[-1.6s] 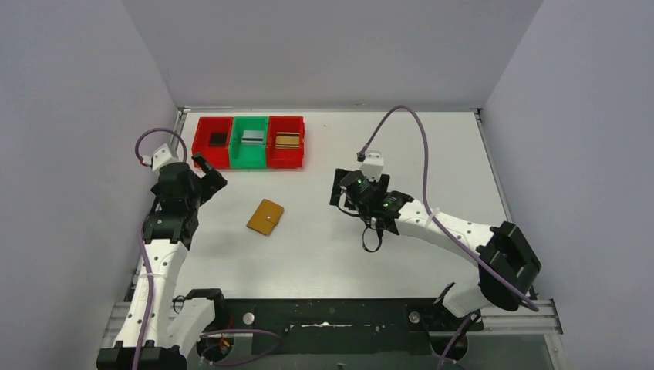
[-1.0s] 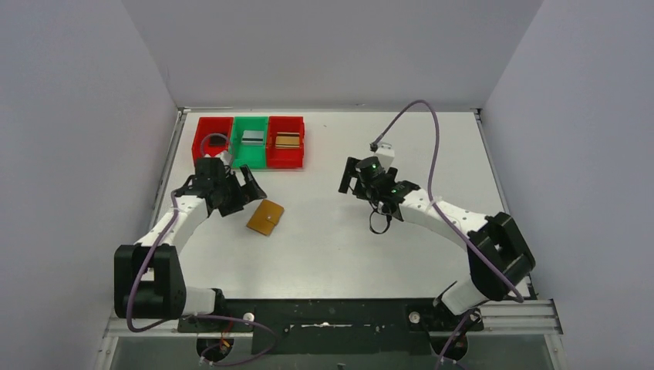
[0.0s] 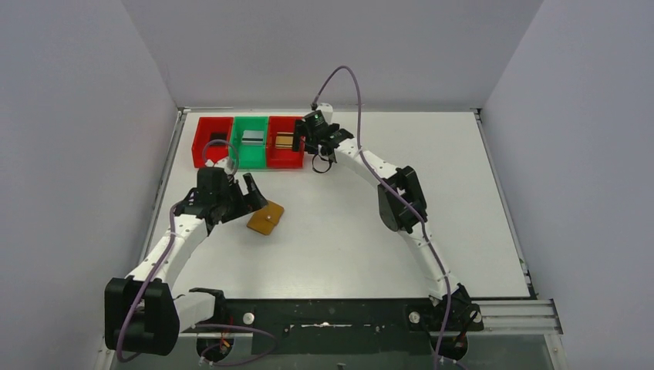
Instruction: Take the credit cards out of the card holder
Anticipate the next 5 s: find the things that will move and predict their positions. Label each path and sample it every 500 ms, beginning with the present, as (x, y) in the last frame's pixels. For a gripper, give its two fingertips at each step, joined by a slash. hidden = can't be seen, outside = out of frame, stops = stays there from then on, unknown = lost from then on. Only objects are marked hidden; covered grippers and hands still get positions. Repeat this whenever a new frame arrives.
red and green three-bin tray: (248, 142) (269, 151) (289, 160) (311, 170) (334, 180) (341, 183) stops
tan leather card holder: (266, 217) (266, 217) (266, 217) (266, 217) (266, 217) (266, 217) (269, 220) (277, 228) (285, 238) (288, 246) (290, 246)
robot's left gripper: (245, 211)/(267, 202) (243, 210)/(266, 201) (244, 210)/(267, 201) (247, 210)/(269, 201) (257, 215)/(279, 208) (248, 219)/(271, 212) (254, 220)/(269, 215) (258, 226)/(270, 222) (278, 247)/(289, 243) (269, 245)/(288, 239) (268, 245)/(288, 240)
robot's right gripper: (295, 145)/(320, 147) (307, 153)/(332, 155) (330, 170)/(356, 173) (360, 190)/(387, 195) (394, 194)/(421, 203) (390, 194)/(417, 203) (376, 190)/(400, 197) (375, 194)/(396, 201) (376, 191)/(399, 199) (383, 190)/(408, 198) (393, 189)/(419, 194)

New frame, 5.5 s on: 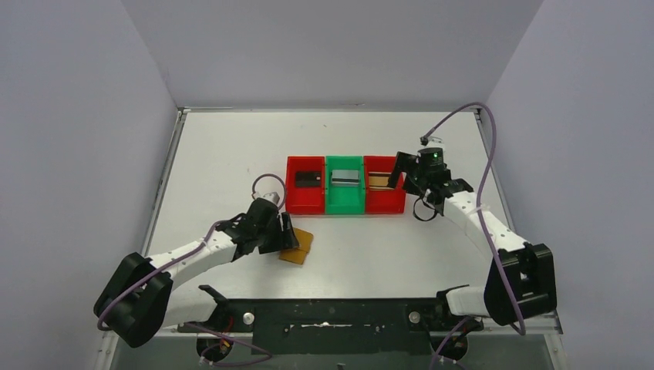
robot's left gripper: (283, 247)/(298, 244) (290, 250)/(301, 248) (279, 242)/(299, 237) (256, 236)/(279, 225) (243, 242)/(262, 227) (245, 246)/(264, 232) (265, 247)/(284, 238) (291, 251)/(298, 248) stops
robot's right gripper: (389, 179)/(415, 186) (378, 187)/(402, 194) (386, 186)/(412, 194) (327, 223)/(352, 224) (290, 240)/(310, 238) (300, 245)/(312, 244) (306, 242)/(309, 243) (306, 243)/(308, 243) (309, 243)/(312, 244) (314, 238)/(337, 240) (302, 240)/(326, 243)

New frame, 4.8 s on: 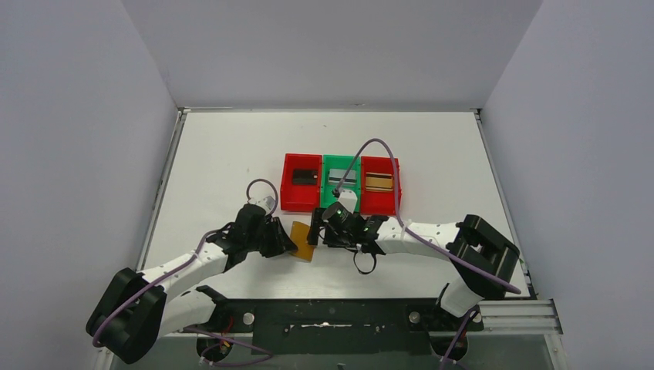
tan leather card holder: (301, 241) (301, 241) (302, 241) (301, 243) (300, 246) (305, 243) (300, 242) (307, 249) (320, 250) stops
robot's left gripper: (294, 249)/(296, 248) (294, 248)/(296, 248) (294, 249)/(296, 248) (290, 252)/(295, 250) (284, 254)/(294, 250) (278, 240)/(291, 236) (270, 236)/(285, 231) (275, 238)/(290, 233) (290, 241)/(304, 239) (302, 237)/(315, 236) (301, 240)/(316, 238)
robot's right gripper: (308, 238)/(333, 240) (308, 242)/(322, 244) (318, 243)/(324, 245) (317, 241)/(320, 242) (316, 245)/(316, 245) (315, 233)/(315, 233) (301, 235)/(302, 235) (341, 252)/(341, 252) (348, 255)/(348, 255) stops

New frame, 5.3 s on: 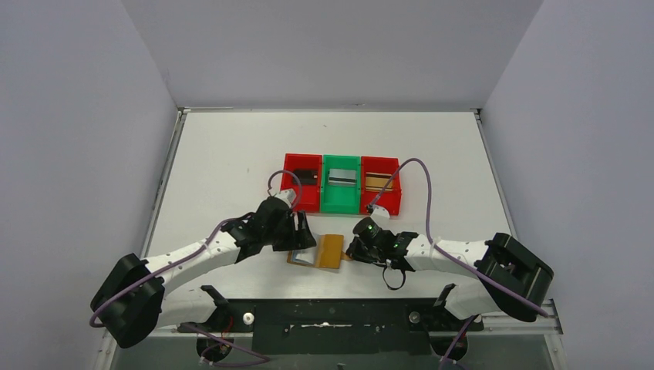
robot's left gripper: (300, 244)/(315, 243) (300, 242)/(317, 240) (300, 245)/(316, 243) (311, 242)/(324, 241) (326, 255)/(337, 255) (328, 259)/(335, 259) (325, 257)/(331, 257) (309, 246)/(323, 246) (301, 248)/(311, 247) stops
robot's right gripper: (348, 253)/(348, 253) (348, 253)/(348, 253) (348, 253)/(348, 253) (346, 252)/(346, 252) (347, 250)/(349, 251) (344, 235)/(346, 236) (329, 242)/(331, 243) (331, 246)/(332, 247) (330, 245)/(332, 246) (325, 243)/(331, 245) (318, 243)/(326, 245)

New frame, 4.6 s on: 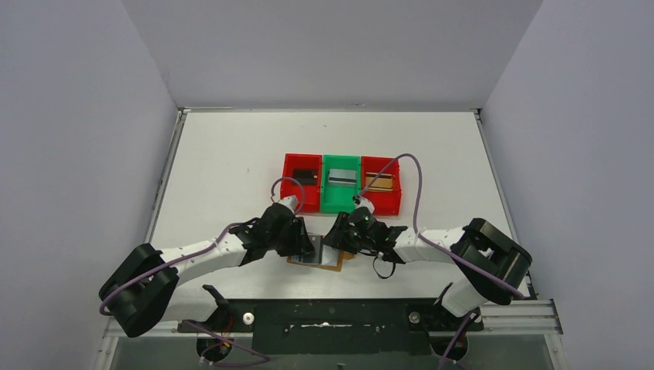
robot's left gripper: (305, 250)/(314, 249) (305, 250)/(312, 249) (289, 243)/(305, 240) (268, 199)/(286, 191) (284, 193)/(297, 188) (281, 202)/(294, 197) (293, 229)/(304, 228) (306, 243)/(313, 242) (304, 249)/(309, 249) (299, 245)/(307, 244) (309, 252)/(314, 252)
robot's right gripper: (322, 242)/(330, 245) (318, 244)/(324, 246) (320, 246)/(324, 247) (320, 245)/(324, 247) (320, 245)/(324, 247) (320, 245)/(324, 246) (321, 244)/(324, 245) (318, 244)/(321, 245) (319, 247)/(319, 247) stops

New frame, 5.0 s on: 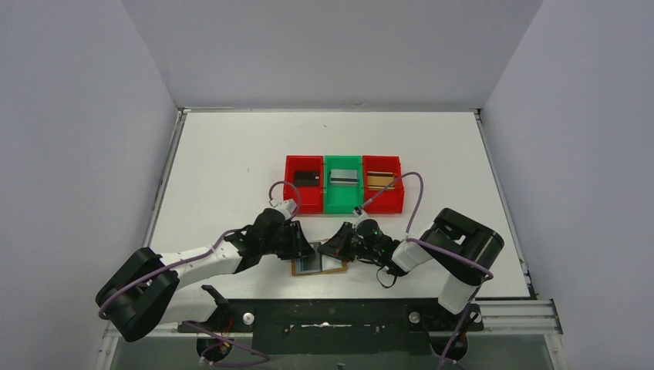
black credit card: (312, 257) (312, 257) (313, 257) (315, 258) (317, 258) (317, 258) (317, 258) (318, 258) (319, 258) (320, 257) (327, 253)

